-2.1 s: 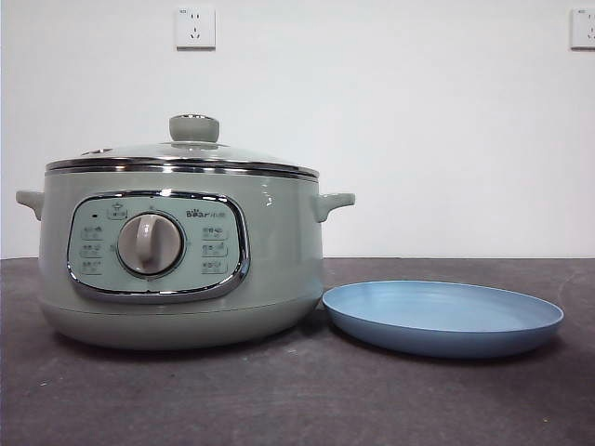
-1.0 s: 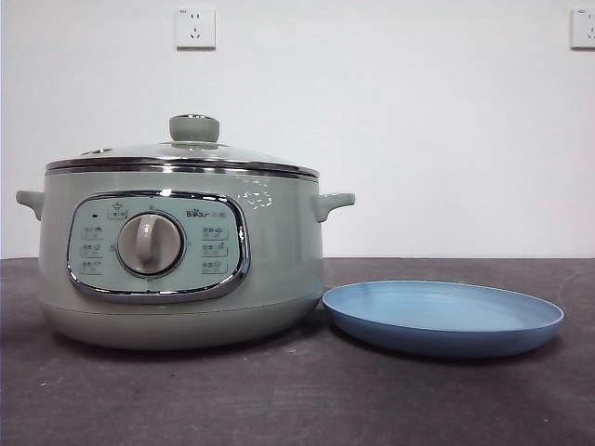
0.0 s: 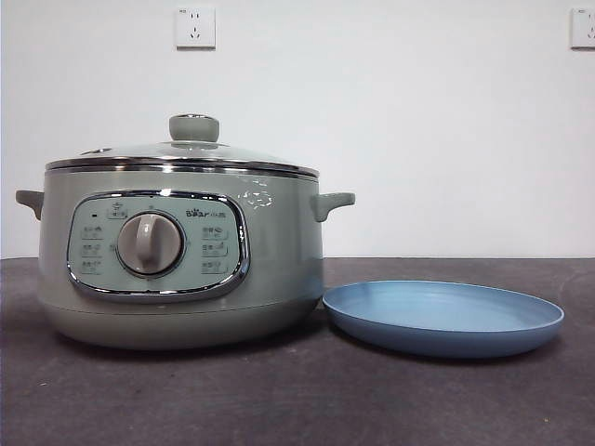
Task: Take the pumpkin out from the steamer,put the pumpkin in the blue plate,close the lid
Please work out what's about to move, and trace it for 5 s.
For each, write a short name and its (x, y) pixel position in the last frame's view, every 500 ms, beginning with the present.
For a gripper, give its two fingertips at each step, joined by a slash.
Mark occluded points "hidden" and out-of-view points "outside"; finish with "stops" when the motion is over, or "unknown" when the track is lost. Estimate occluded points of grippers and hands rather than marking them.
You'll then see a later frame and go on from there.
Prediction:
glass steamer lid: (183, 154) (183, 154) (183, 154) (183, 154) (182, 144) (177, 99) (117, 7) hidden hidden hidden hidden
left gripper: outside (102, 26)/(146, 2) (165, 103)/(214, 84) (172, 141)/(220, 131) (175, 126)/(213, 120) (168, 76)/(206, 72) outside outside outside outside outside
right gripper: outside outside outside outside outside outside (393, 1)/(446, 46) (223, 35)/(302, 92) (158, 171)/(233, 178) (175, 213)/(238, 215) (317, 99)/(391, 91)

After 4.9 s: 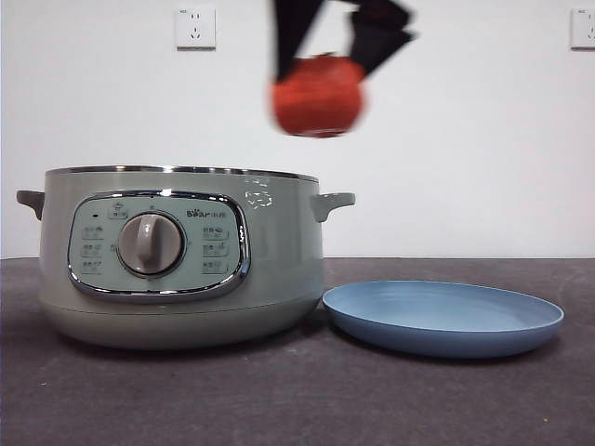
glass steamer lid: hidden hidden hidden hidden (93, 9) (156, 107) (172, 140) (179, 150) stops
orange toy pumpkin: (318, 96) (450, 148) (444, 256) (444, 286) (451, 293) stops
left gripper: outside outside outside outside outside (160, 96)/(202, 92) (166, 120)/(206, 115) (174, 134)/(213, 128) (170, 115)/(210, 106) (147, 55)/(194, 36) outside
right gripper: (280, 81)/(353, 76) (407, 145)/(484, 129) (404, 252)/(475, 238) (404, 282)/(473, 269) (410, 218)/(486, 218) (456, 31)/(536, 53) outside outside outside outside outside

